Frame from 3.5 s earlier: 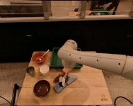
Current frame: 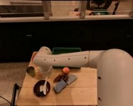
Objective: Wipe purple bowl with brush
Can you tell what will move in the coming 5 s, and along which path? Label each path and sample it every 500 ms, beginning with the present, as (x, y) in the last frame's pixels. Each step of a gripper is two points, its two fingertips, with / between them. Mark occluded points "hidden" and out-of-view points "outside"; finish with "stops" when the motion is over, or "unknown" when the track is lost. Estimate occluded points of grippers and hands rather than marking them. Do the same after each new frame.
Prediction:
white brush with dark bristles: (42, 91) (41, 92) (41, 92) (43, 88) (42, 85) (38, 88) (37, 91) (41, 90) (43, 85) (38, 84) (35, 88)
robot gripper: (45, 94)/(43, 88) (44, 96)/(43, 89) (45, 95)/(43, 89) (46, 91)/(45, 85) (45, 88)/(44, 83) (41, 90)/(39, 85) (41, 94)/(39, 88) (45, 93)/(42, 87) (46, 88)/(44, 83) (41, 86)/(39, 81) (39, 90)/(36, 85)

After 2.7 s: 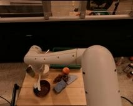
white brush with dark bristles: (36, 89) (39, 92) (42, 88) (42, 84) (37, 85) (36, 89) (43, 89) (44, 87) (40, 86) (39, 89) (41, 92)
robot gripper: (39, 90)/(38, 86) (43, 95)/(41, 89) (45, 91)/(43, 85) (45, 87)/(43, 82) (40, 87)/(38, 82) (40, 91)/(37, 86) (46, 91)/(43, 86) (47, 89)/(44, 84) (43, 88)/(40, 83) (43, 91)/(39, 86) (45, 94)/(42, 89)

